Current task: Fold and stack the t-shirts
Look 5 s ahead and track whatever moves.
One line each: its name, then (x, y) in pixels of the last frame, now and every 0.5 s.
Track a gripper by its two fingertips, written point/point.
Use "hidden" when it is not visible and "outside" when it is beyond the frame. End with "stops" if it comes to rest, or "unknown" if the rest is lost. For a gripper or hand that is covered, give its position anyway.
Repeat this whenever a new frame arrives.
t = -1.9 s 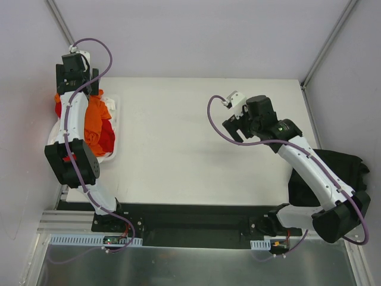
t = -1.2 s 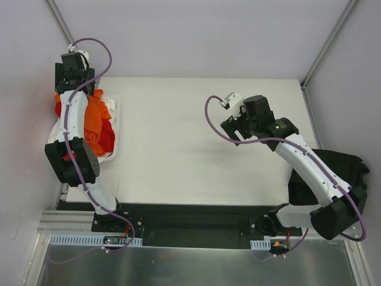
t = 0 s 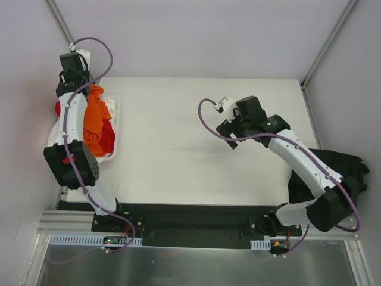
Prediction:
orange t-shirt: (87, 119) (97, 106) (121, 92) (152, 97) (170, 104) (183, 118) (189, 132) (189, 145) stops
robot's left gripper: (76, 86)/(79, 86) (96, 46)/(97, 46) (110, 38)/(111, 39) (132, 37)/(133, 37) (167, 64)/(168, 65) (186, 79)/(187, 80) (192, 94)/(193, 95) (182, 86)/(200, 100) (167, 113)/(184, 130) (145, 135)/(159, 152) (118, 124)/(136, 136)
robot's right gripper: (228, 140)/(243, 125) (227, 142)/(242, 126) (230, 140)/(245, 124) (238, 132)/(255, 117) (250, 119)/(270, 107) (249, 120)/(269, 108) (249, 120)/(269, 108) (249, 121)/(269, 109) (234, 139)/(250, 124) (225, 157)/(234, 140) (216, 168)/(220, 153)

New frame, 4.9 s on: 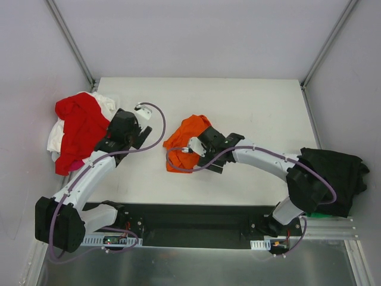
robot's left gripper: (118, 124)/(137, 136) (118, 123)/(137, 135) (117, 125)/(137, 136) (117, 128)/(137, 138) (117, 130)/(137, 140) (117, 132)/(137, 142) (117, 133)/(137, 143) (117, 133)/(137, 143) (117, 134)/(137, 144) (117, 135)/(136, 144) (125, 137)/(143, 148)
robot's right gripper: (216, 168)/(221, 152) (208, 164)/(211, 151) (206, 162)/(208, 149) (205, 161)/(208, 147) (206, 165)/(209, 152) (208, 166)/(210, 154) (207, 160)/(209, 149) (205, 162)/(208, 152) (206, 159)/(208, 152) (207, 156)/(207, 156) (220, 149)/(220, 149)

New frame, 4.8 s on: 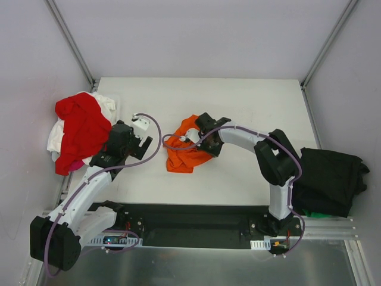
orange t-shirt: (190, 145) (195, 143) (200, 142) (204, 133) (209, 134) (213, 134) (215, 132) (215, 131) (216, 131) (216, 131) (214, 127)
robot's left gripper: (122, 135)/(141, 146) (126, 140)/(144, 152) (128, 144)/(144, 155) (139, 137)/(154, 149) (162, 136)/(174, 151) (188, 147)/(195, 163) (202, 161)/(206, 179) (217, 155)/(221, 172) (221, 158)/(224, 175) (216, 157)/(219, 172) (210, 164)/(210, 164)
robot's right gripper: (214, 156)/(214, 156) (228, 140)/(228, 140) (233, 127)/(233, 127) (239, 85)/(239, 85) (247, 96)/(247, 96) (245, 104)/(245, 104) (253, 102)/(253, 102) (252, 105)/(252, 105) (251, 109)/(251, 109) (251, 114)/(251, 114) (253, 115)/(253, 115)

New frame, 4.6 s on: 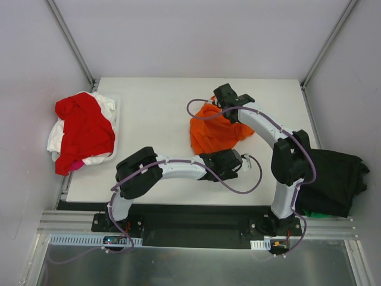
orange t-shirt: (216, 131) (214, 127) (211, 122) (210, 117) (211, 109) (211, 101) (214, 109) (215, 134) (218, 131) (219, 141) (216, 150)
robot's left gripper: (215, 158)/(219, 171) (208, 163)/(208, 164) (180, 112)/(180, 113) (147, 95)/(147, 95) (134, 81)/(134, 82) (122, 73)/(122, 74) (125, 86)/(126, 87) (126, 100)/(127, 100) (129, 103)/(130, 104) (133, 111)/(133, 112) (146, 121)/(146, 122)
robot's right gripper: (251, 114)/(251, 114) (254, 115)/(254, 115) (261, 107)/(261, 107) (291, 86)/(291, 86) (306, 78)/(306, 78) (318, 61)/(318, 61) (320, 65)/(320, 65) (319, 85)/(319, 85) (315, 90)/(315, 90) (307, 91)/(307, 91) (276, 104)/(276, 104)

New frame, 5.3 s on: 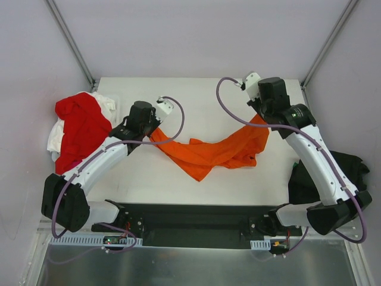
orange t-shirt: (215, 150) (213, 148) (211, 148) (208, 149) (206, 150) (206, 150) (206, 150) (206, 150) (206, 150) (207, 148) (212, 142)
robot's left gripper: (149, 122)/(150, 122) (146, 114)/(147, 114) (140, 109)/(157, 122) (170, 143)/(179, 163) (183, 161)/(187, 180) (194, 167)/(197, 184) (200, 167)/(201, 179) (201, 169)/(202, 176) (198, 169)/(199, 175) (195, 171)/(196, 172) (176, 116)/(177, 117)
robot's right gripper: (269, 106)/(269, 106) (270, 103)/(270, 103) (273, 102)/(273, 102) (268, 110)/(268, 110) (263, 113)/(263, 113) (261, 114)/(261, 114) (260, 115)/(260, 115) (262, 117)/(262, 117) (262, 118)/(262, 118) (263, 120)/(263, 120) (278, 104)/(278, 104)

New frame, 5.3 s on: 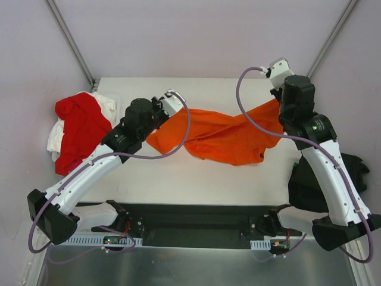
orange t-shirt: (219, 134) (222, 127) (219, 124) (216, 122) (220, 117) (224, 112) (220, 123) (220, 134) (221, 138) (220, 141) (216, 143)
robot's left gripper: (163, 105)/(163, 106) (150, 95)/(150, 95) (136, 88)/(137, 88) (116, 79)/(117, 79) (107, 78)/(107, 78) (98, 72)/(99, 72) (96, 86)/(97, 86) (90, 98)/(90, 98) (94, 103)/(94, 103) (89, 109)/(90, 109) (96, 107)/(96, 107)
robot's right gripper: (299, 91)/(299, 91) (312, 88)/(312, 88) (326, 93)/(326, 93) (340, 87)/(340, 87) (345, 76)/(345, 76) (371, 69)/(371, 69) (363, 90)/(363, 90) (361, 103)/(361, 103) (359, 104)/(359, 104) (357, 112)/(357, 112) (348, 101)/(348, 101)

